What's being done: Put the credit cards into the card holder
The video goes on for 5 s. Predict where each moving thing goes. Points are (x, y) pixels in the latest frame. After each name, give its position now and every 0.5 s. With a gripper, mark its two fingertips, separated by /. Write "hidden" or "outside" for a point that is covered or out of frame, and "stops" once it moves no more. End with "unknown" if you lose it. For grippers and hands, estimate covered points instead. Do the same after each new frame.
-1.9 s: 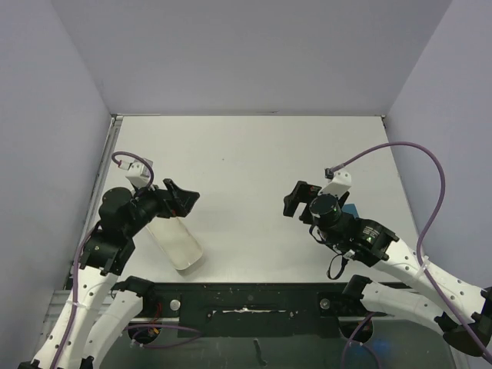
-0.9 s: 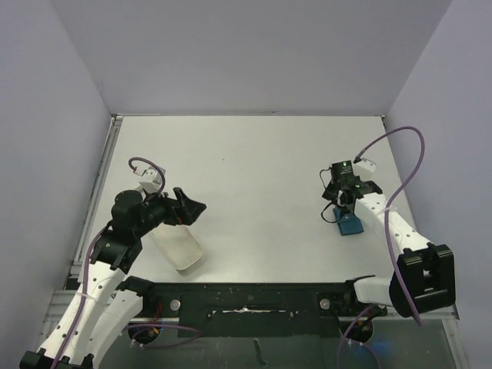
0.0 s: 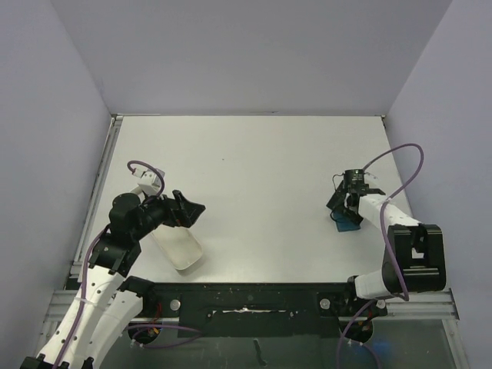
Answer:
blue card holder: (345, 217) (313, 214) (295, 215) (291, 215) (291, 215) (289, 215) (282, 217) (272, 215) (264, 218) (263, 223) (264, 224)
robot's left gripper: (184, 202)/(204, 206) (183, 202)/(204, 207) (184, 203)/(204, 207) (184, 203)/(205, 207) (185, 203)/(205, 208) (188, 205)/(207, 210) (210, 218)/(223, 220) (238, 217)/(248, 217) (249, 222)/(259, 222) (252, 226)/(262, 226) (259, 227)/(261, 227)
robot's right gripper: (332, 209)/(346, 218) (299, 210)/(312, 212) (285, 210)/(296, 210) (294, 204)/(304, 205) (293, 214)/(302, 215) (294, 215)/(298, 215) (288, 216)/(290, 216) (279, 213)/(280, 213) (268, 218)/(269, 218) (266, 223)/(267, 223) (266, 226)/(266, 226)

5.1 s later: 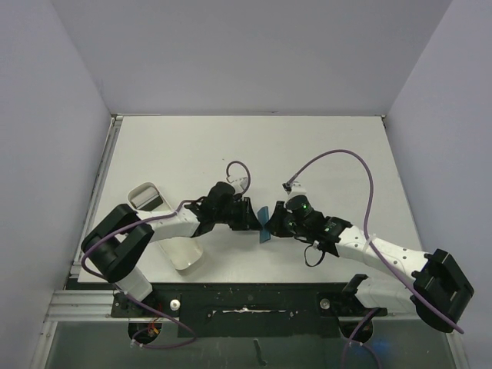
blue card holder: (264, 224) (262, 231) (263, 231) (268, 232) (268, 231) (270, 232) (271, 232) (272, 232) (274, 230) stops
robot's left gripper: (260, 227)/(261, 227) (255, 225)/(255, 225) (259, 225)/(265, 225) (260, 236)/(265, 236) (264, 234)/(264, 234) (256, 231)/(256, 231) (259, 230)/(259, 230) (262, 227)/(262, 227) (263, 226)/(263, 226) (257, 225)/(257, 225) (252, 229)/(252, 229)
robot's right gripper: (266, 226)/(266, 226) (266, 232)/(266, 232) (267, 231)/(268, 231) (270, 232)/(271, 232) (270, 232)/(271, 232) (273, 233)/(274, 233) (277, 234)/(291, 234) (269, 234)/(285, 234) (271, 234)/(284, 234) (287, 234)/(292, 234) (297, 233)/(309, 236)

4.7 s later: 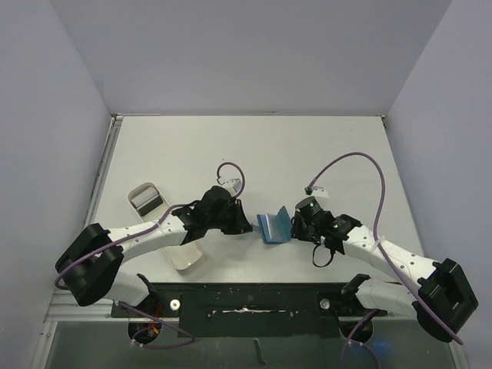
robot's left gripper: (252, 229)/(252, 229) (254, 229)/(254, 229) (256, 227)/(256, 227) (253, 228)/(253, 228) (240, 226)/(249, 224) (245, 227)/(255, 224) (248, 215)/(260, 211) (255, 221)/(263, 218) (263, 223)/(263, 223) stops
robot's right gripper: (293, 231)/(299, 232) (292, 226)/(303, 228) (272, 223)/(286, 224) (284, 226)/(284, 227) (288, 230)/(288, 230) (290, 232)/(290, 232) (290, 232)/(291, 232) (291, 234)/(292, 234) (291, 235)/(298, 237) (282, 224)/(291, 225) (268, 237)/(281, 239)

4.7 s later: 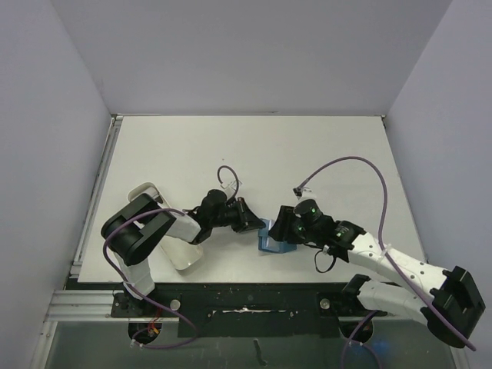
robot's left gripper: (265, 225)/(265, 225) (264, 227)/(264, 227) (264, 227)/(264, 227) (264, 227)/(264, 227) (264, 227)/(264, 227) (264, 227)/(264, 227) (265, 228)/(265, 228) (265, 228)/(265, 228) (261, 228)/(264, 227) (222, 188)/(236, 185) (167, 186)/(185, 188)
robot's right gripper: (270, 232)/(280, 234) (265, 239)/(279, 240) (265, 240)/(277, 241) (267, 239)/(279, 241) (279, 241)/(292, 242) (293, 242)/(306, 244) (289, 232)/(301, 235) (275, 231)/(283, 232) (272, 239)/(286, 240) (267, 237)/(283, 237) (267, 237)/(282, 237)

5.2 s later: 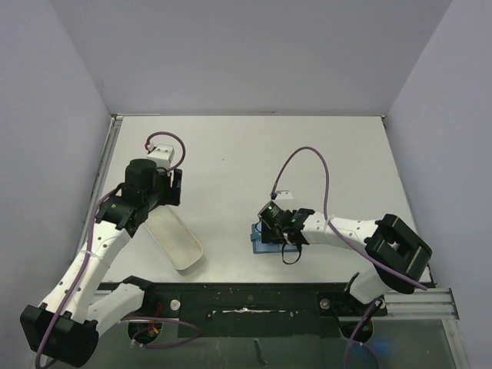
robot's left gripper: (161, 187)/(179, 190) (154, 195)/(171, 203) (141, 197)/(156, 205) (143, 201)/(155, 209) (143, 196)/(154, 204) (144, 198)/(153, 205) (144, 196)/(152, 202) (143, 194)/(151, 201) (145, 196)/(149, 199) stops
robot's right gripper: (267, 237)/(282, 237) (271, 237)/(286, 237) (274, 237)/(289, 237) (274, 237)/(288, 237) (274, 238)/(288, 237) (276, 239)/(289, 238) stops

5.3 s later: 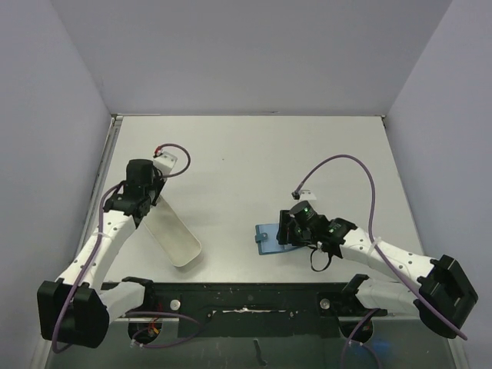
black credit card: (158, 193) (173, 174) (231, 193) (272, 219) (273, 230) (273, 230) (277, 227) (275, 233) (272, 239) stops
robot's left gripper: (148, 190)/(148, 190) (168, 171)/(168, 171) (226, 190)/(226, 190) (268, 217)/(268, 217) (269, 226)/(269, 226) (269, 227)/(269, 227) (273, 222)/(273, 222) (271, 231)/(271, 231) (269, 235)/(269, 235) stops
robot's right gripper: (279, 236)/(293, 237) (285, 236)/(293, 236) (292, 235)/(298, 235) (293, 236)/(299, 236) (295, 228)/(305, 229) (301, 228)/(308, 229) (296, 246)/(299, 246) stops

